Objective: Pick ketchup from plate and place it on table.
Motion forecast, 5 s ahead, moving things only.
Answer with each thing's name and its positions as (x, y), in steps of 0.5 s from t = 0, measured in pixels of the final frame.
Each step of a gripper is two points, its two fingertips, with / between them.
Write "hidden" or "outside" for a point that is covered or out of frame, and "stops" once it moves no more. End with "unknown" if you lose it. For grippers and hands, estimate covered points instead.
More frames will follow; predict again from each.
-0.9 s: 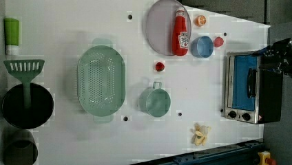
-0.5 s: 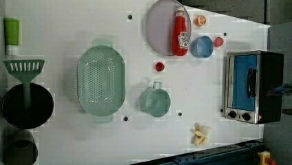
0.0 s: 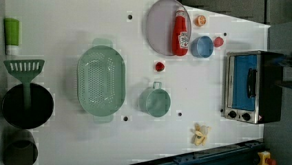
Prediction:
red ketchup bottle: (180, 33) (180, 33) (180, 33) (180, 33) (181, 31) (182, 30) (182, 29) (189, 30) (224, 29) (249, 42) (241, 71)
black robot gripper: (270, 62)/(276, 83) (214, 58)/(228, 71) (196, 51)/(210, 58) (184, 43)/(198, 48) (174, 39)/(188, 43) (173, 37)/(186, 41) (172, 36)/(185, 39) (178, 36)/(190, 38) (212, 34)/(222, 36) (235, 46)/(244, 48) (228, 74)/(235, 76)

